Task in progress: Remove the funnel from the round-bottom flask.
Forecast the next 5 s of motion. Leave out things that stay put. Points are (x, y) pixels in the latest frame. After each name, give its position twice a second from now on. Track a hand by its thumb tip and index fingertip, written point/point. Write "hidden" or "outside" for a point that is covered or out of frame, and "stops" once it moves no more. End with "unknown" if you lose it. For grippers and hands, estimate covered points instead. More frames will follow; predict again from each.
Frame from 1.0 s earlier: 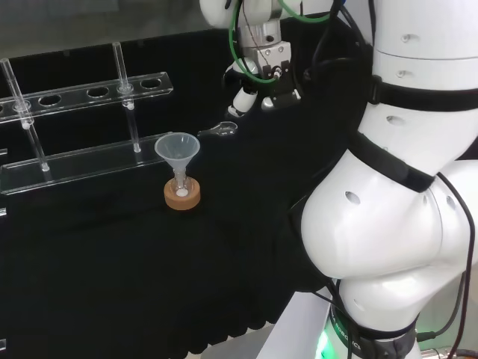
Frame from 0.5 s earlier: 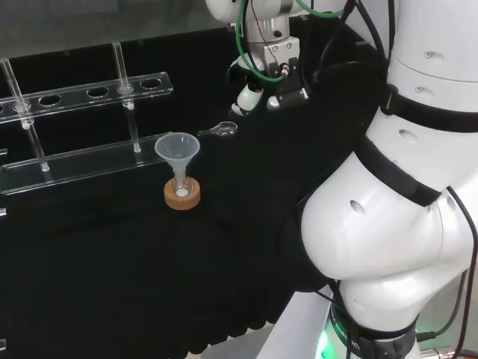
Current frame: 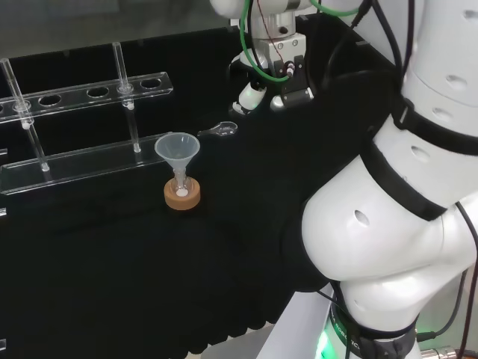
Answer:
white robot hand: (232, 113)/(230, 76) (223, 118)/(221, 76) (197, 135)/(198, 91) (175, 144)/(180, 98) (164, 153)/(168, 106) (160, 157)/(160, 110) (161, 160)/(157, 114) (163, 164)/(155, 117) (165, 169)/(155, 124) (168, 175)/(159, 129) (172, 178)/(162, 133)

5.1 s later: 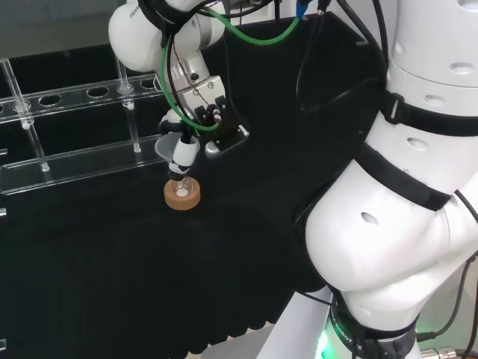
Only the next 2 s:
translucent plastic funnel: (178, 154) (175, 152) (172, 151) (172, 141) (172, 132)
white robot hand: (173, 178)/(163, 133) (167, 175)/(162, 132) (162, 173)/(161, 131) (162, 163)/(162, 121) (163, 154)/(162, 111)

